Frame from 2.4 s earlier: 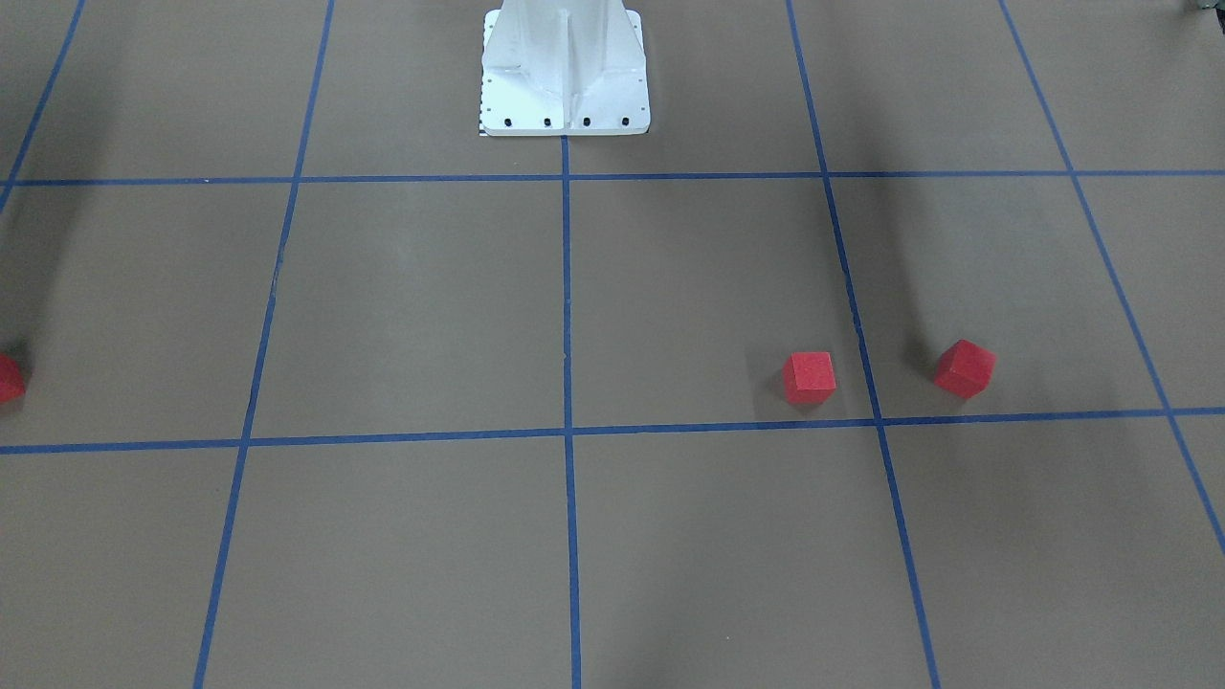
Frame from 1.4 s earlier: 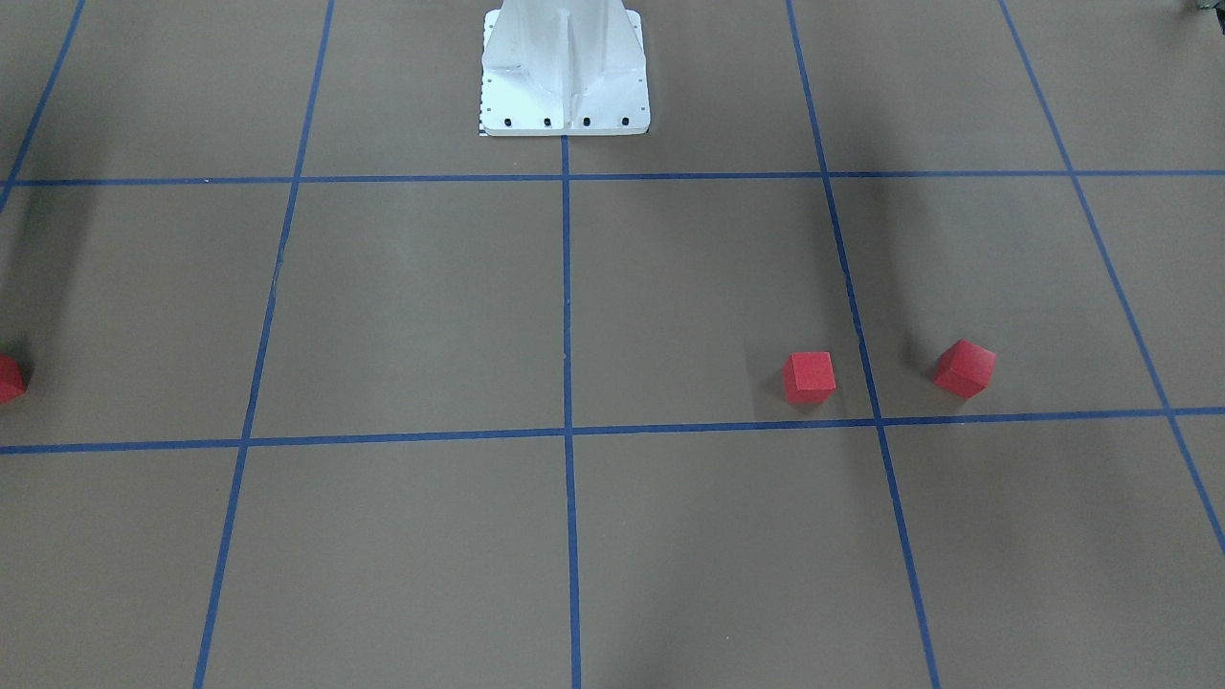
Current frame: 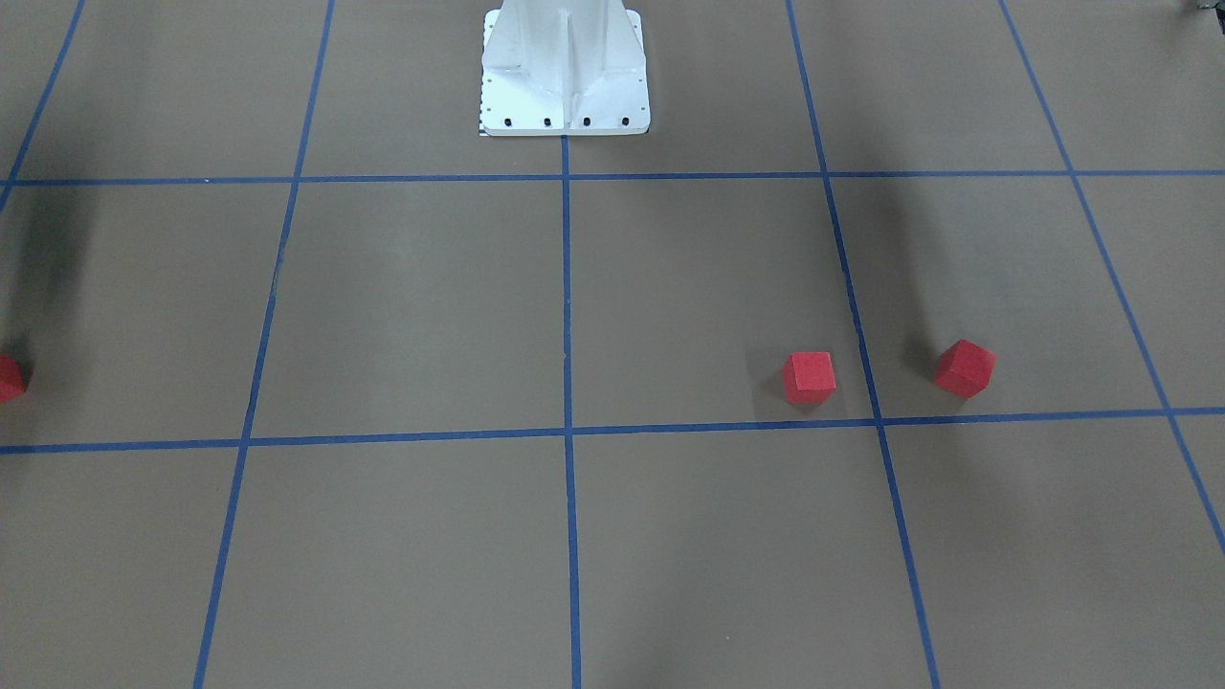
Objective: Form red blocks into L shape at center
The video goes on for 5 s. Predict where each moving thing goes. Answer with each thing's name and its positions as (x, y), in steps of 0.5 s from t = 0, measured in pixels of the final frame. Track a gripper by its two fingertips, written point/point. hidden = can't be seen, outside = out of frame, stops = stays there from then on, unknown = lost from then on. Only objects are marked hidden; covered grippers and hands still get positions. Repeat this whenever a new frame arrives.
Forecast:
red block: (4, 379) (4, 379) (5, 381) (7, 383) (49, 378) (257, 346) (397, 316) (523, 287) (564, 276) stops
robot's right gripper: outside outside (19, 383)/outside (10, 392)/outside (39, 394)/outside (267, 357)/(223, 361) (480, 306)/(439, 305) (579, 288)/(540, 287) (588, 281)/(551, 281) (584, 279)/(547, 278) (600, 272)/(536, 271)

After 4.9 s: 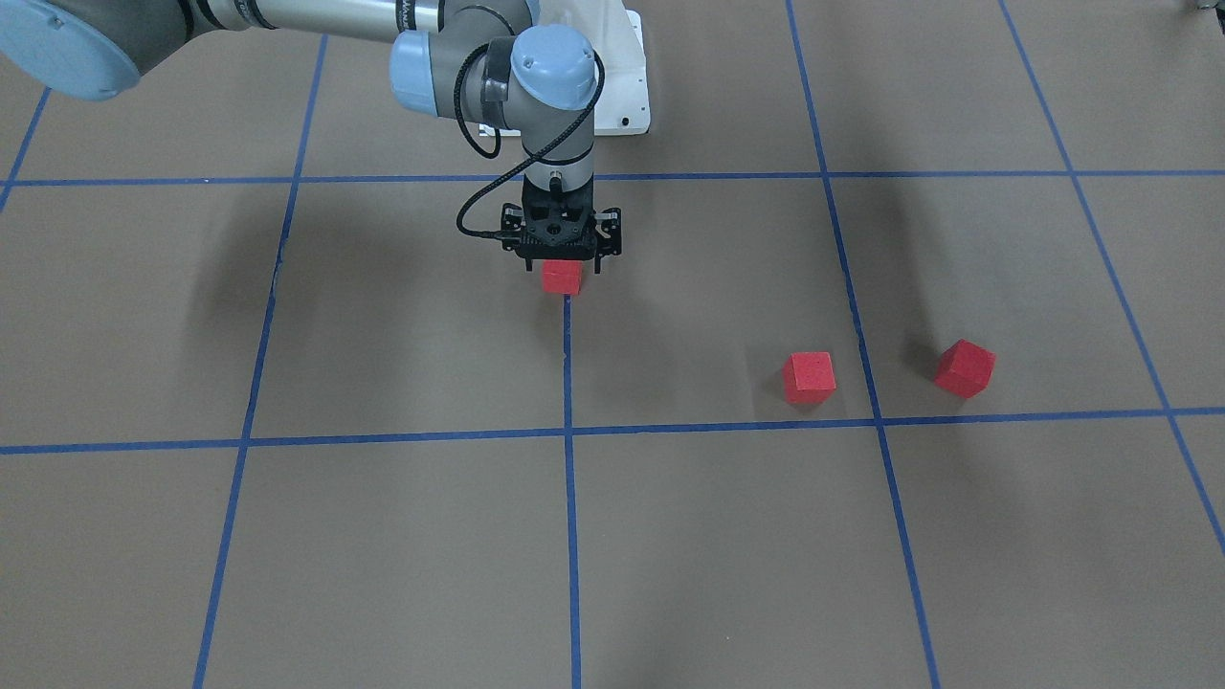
red block: (810, 377) (810, 377) (810, 377) (810, 377) (810, 377) (810, 377) (808, 377) (803, 377) (789, 377) (771, 376) (656, 359)
robot's left gripper: outside outside (1177, 353)/(1098, 322) (955, 367)/(887, 345) (879, 382)/(811, 367) (860, 384)/(794, 374) (844, 375)/(779, 371) (832, 372)/(778, 370) (820, 373)/(783, 372) (775, 370)/(735, 369) (678, 353)/(638, 352)
robot's right gripper: (598, 273)/(536, 272) (569, 301)/(500, 298) (365, 365)/(281, 369) (93, 376)/outside outside outside outside outside outside outside outside

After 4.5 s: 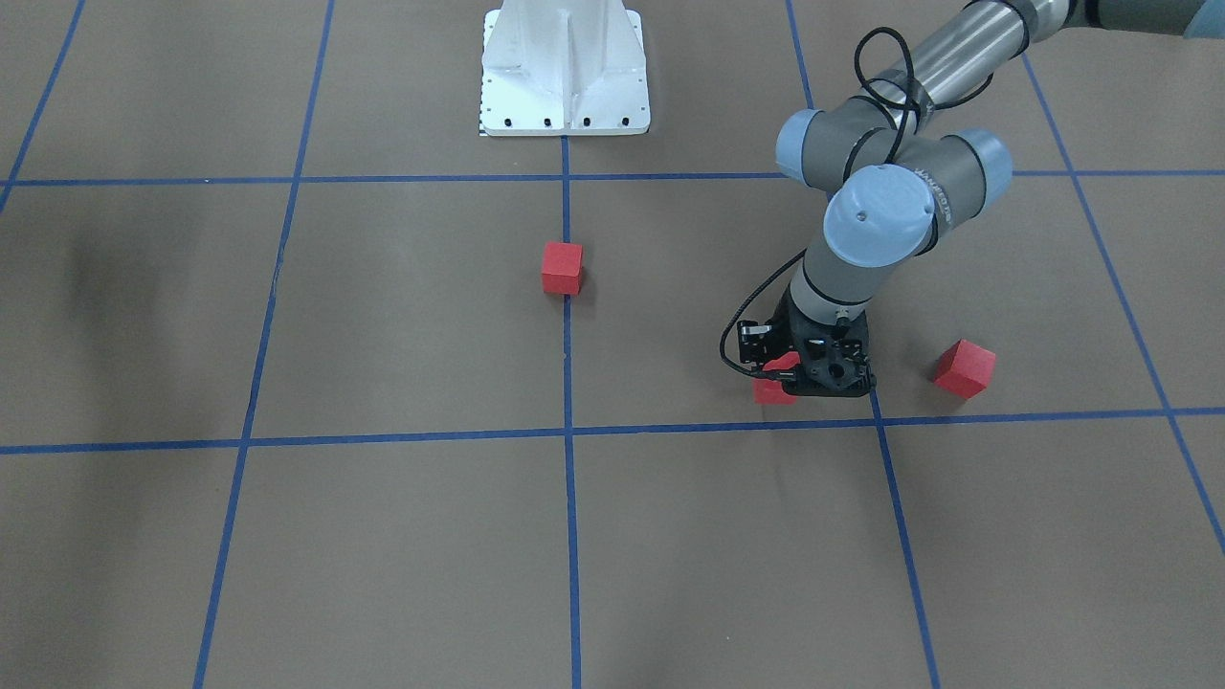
red block: (775, 377) (661, 359) (601, 343) (563, 329) (563, 323) (563, 317) (561, 313) stops
robot's left gripper: (778, 371)/(738, 370) (682, 354)/(642, 353) (597, 338)/(558, 337) (580, 324)/(542, 322) (582, 318)/(545, 315) (582, 312)/(544, 309) (578, 309)/(541, 306) stops

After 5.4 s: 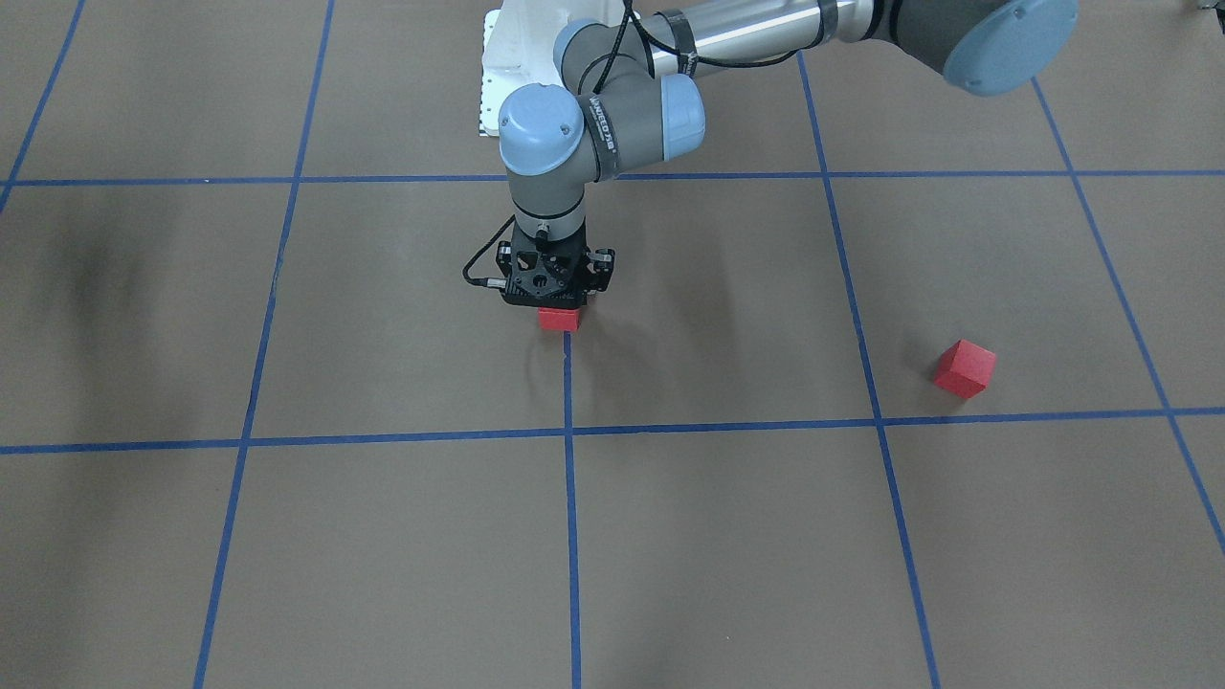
red block: (963, 367) (963, 367) (963, 367) (963, 367) (963, 367) (963, 367) (961, 367) (954, 364) (942, 361) (900, 359) (858, 356)
robot's left gripper: (582, 303)/(537, 299) (588, 297)/(524, 290) (671, 303)/(604, 289) (913, 335)/(844, 306) (1026, 358)/(967, 324) (1027, 369)/(961, 338) (1008, 369)/(943, 341) (993, 377)/(933, 349) (964, 367)/(929, 349) (925, 379)/(890, 357) (867, 375)/(835, 344)

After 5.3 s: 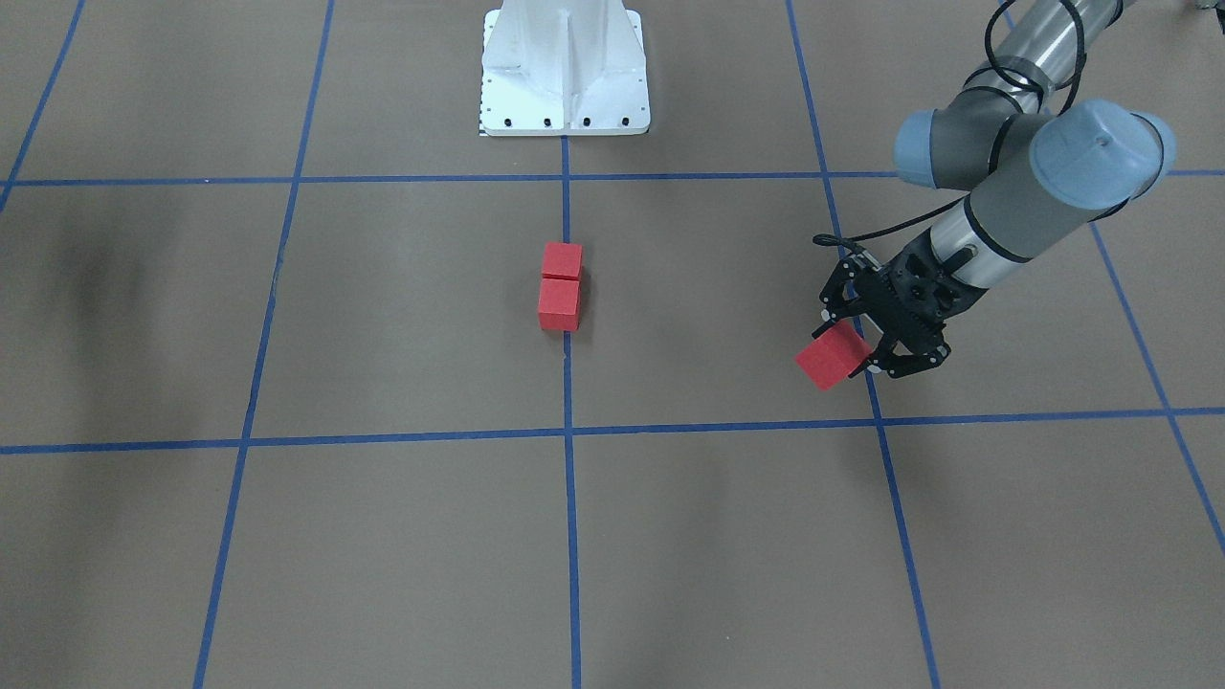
red block: (833, 354) (754, 335) (674, 316) (631, 307) (616, 305) (608, 301) stops
robot's left gripper: (844, 372)/(815, 338) (760, 364)/(737, 331) (684, 339)/(669, 305) (630, 338)/(625, 303) (615, 332)/(617, 298) (614, 325)/(614, 291) stops

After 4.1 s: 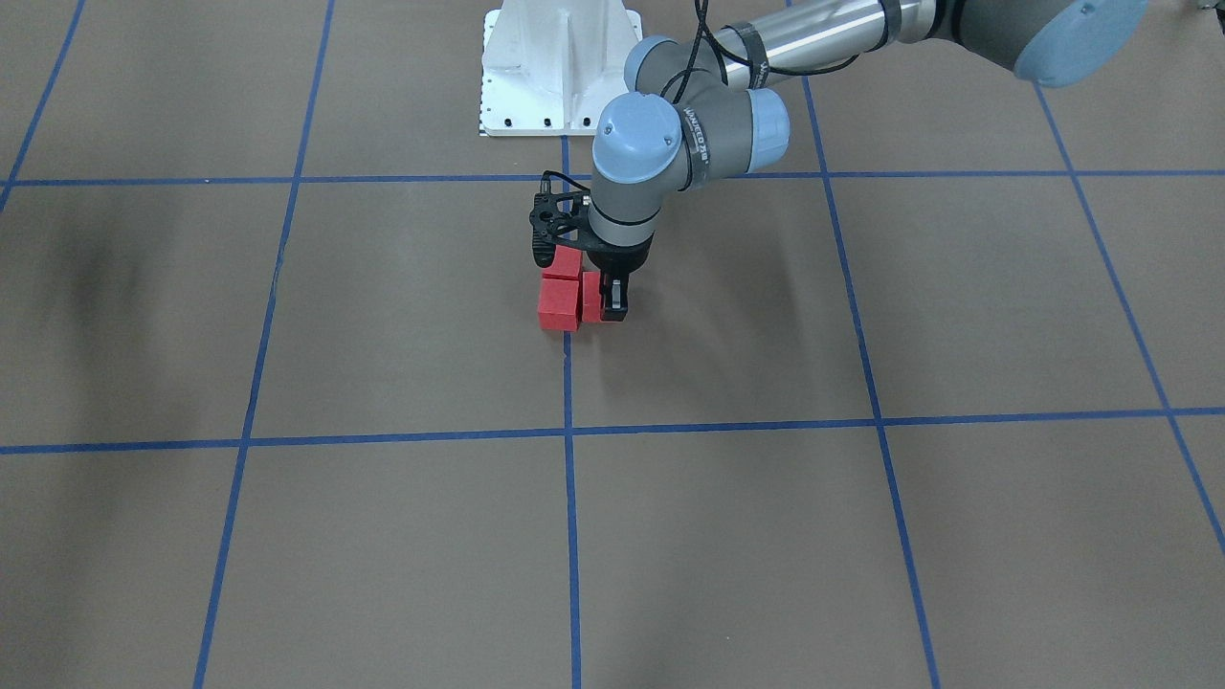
robot's left gripper: (606, 319)/(606, 286) (608, 321)/(607, 289) (608, 323)/(607, 291) (607, 323)/(606, 291) (603, 319)/(602, 287) (599, 329)/(598, 287) (598, 335)/(597, 281) (618, 319)/(615, 265) (769, 350)/(746, 294) (1220, 362)/(1133, 322) outside

